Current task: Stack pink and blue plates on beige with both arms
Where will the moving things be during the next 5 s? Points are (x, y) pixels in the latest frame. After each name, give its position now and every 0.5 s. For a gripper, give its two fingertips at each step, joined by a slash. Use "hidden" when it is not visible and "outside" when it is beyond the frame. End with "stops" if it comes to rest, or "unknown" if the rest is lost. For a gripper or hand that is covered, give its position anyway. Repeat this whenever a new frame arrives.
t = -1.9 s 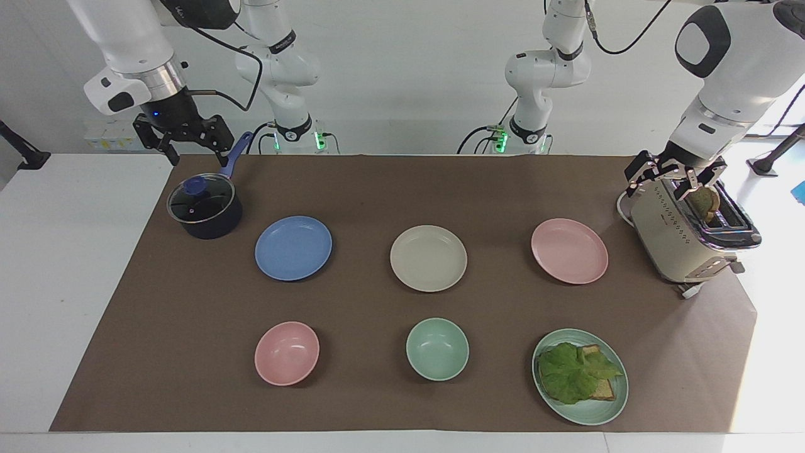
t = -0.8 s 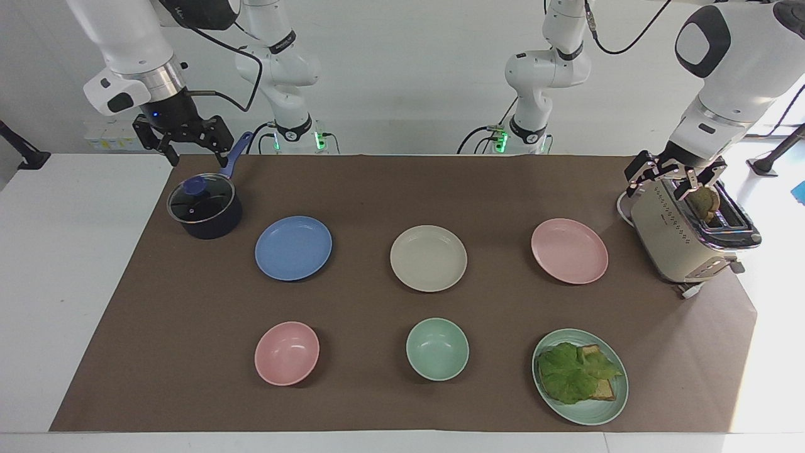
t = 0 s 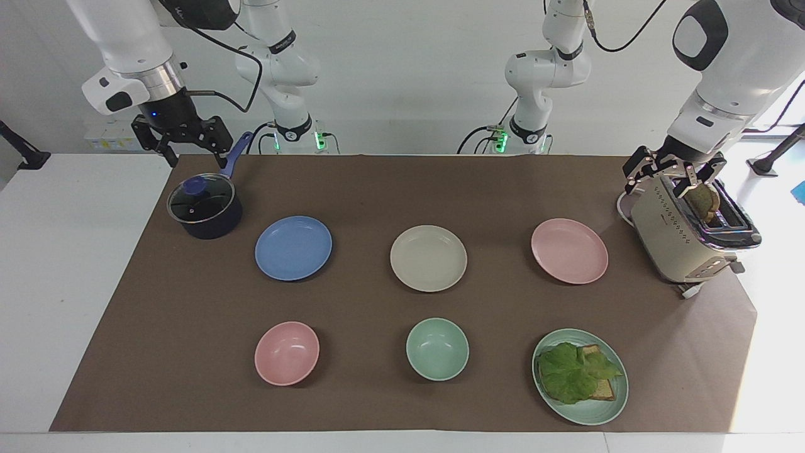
pink plate: (569, 250) (569, 250) (569, 250) (569, 250) (567, 248) (550, 248) (468, 253) (433, 257) stops
robot's left gripper: (631, 191)/(676, 193) (605, 215)/(643, 217) (591, 241)/(623, 240) (591, 245)/(612, 242) (600, 243)/(602, 243) (588, 222)/(589, 221) (483, 232)/(484, 232) (466, 249)/(473, 247) (486, 256)/(519, 252) (576, 225)/(616, 228) (607, 189)/(651, 192)
robot's right gripper: (176, 164)/(222, 165) (176, 164)/(222, 165) (176, 164)/(222, 165) (176, 164)/(222, 165) (176, 164)/(222, 165) (176, 164)/(222, 165) (176, 164)/(222, 166) (176, 165)/(221, 166) (176, 183)/(221, 185) (201, 225)/(241, 226) (225, 242)/(260, 243)

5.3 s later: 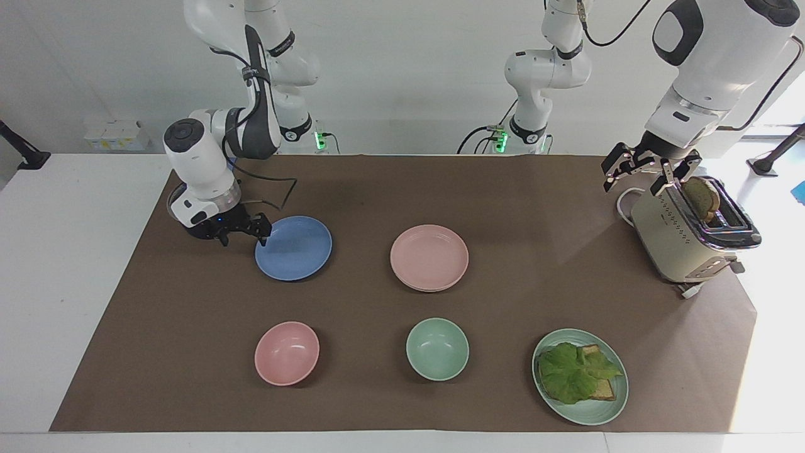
blue plate: (293, 248) (293, 248) (293, 248) (295, 248) (303, 248) (327, 239) (366, 225) (395, 232) (433, 247) (429, 251) (429, 254)
robot's right gripper: (227, 244)/(262, 244) (244, 250)/(257, 249) (251, 254)/(259, 253) (258, 253)/(260, 253) (264, 252)/(265, 251) (281, 238)/(283, 237) (335, 230)/(336, 230) (365, 247)/(366, 246) (393, 249)/(395, 249) (390, 251)/(396, 250) (363, 249)/(396, 246)

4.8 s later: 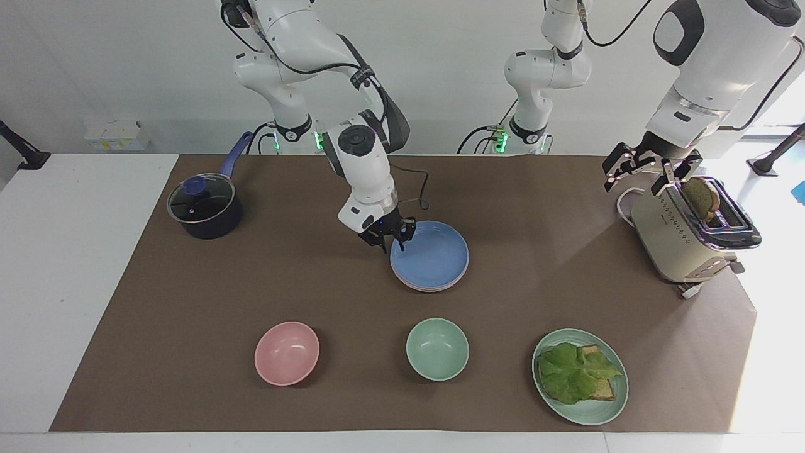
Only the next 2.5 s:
robot's right gripper: (381, 251)/(403, 248) (323, 245)/(361, 243) (242, 209)/(281, 213) (189, 173)/(235, 178) (189, 165)/(234, 171) (198, 159)/(243, 164)

